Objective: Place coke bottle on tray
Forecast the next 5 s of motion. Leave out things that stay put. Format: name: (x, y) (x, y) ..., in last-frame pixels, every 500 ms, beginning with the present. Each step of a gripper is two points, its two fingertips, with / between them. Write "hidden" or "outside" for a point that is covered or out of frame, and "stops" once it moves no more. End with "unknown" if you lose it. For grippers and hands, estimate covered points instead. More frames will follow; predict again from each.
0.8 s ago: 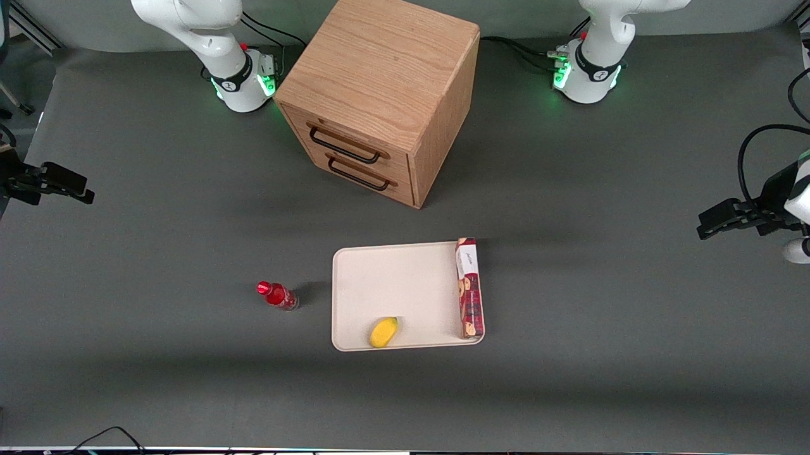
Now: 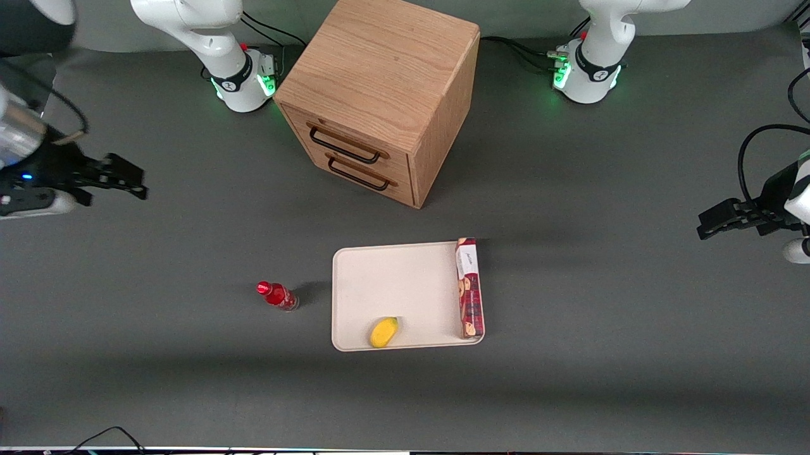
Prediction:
red coke bottle: (277, 296) (277, 296) (277, 296) (277, 296) (273, 294) (261, 267) (301, 269) (338, 278) (347, 281) stops
left gripper: (146, 195)/(142, 176) (245, 258)/(248, 242) (271, 289)/(273, 274) (281, 298)/(283, 285) (274, 293)/(278, 281) (257, 260)/(263, 244) (299, 266)/(305, 251) (340, 279)/(347, 266) (351, 281)/(357, 269) (266, 232)/(272, 216) (186, 187)/(191, 167)

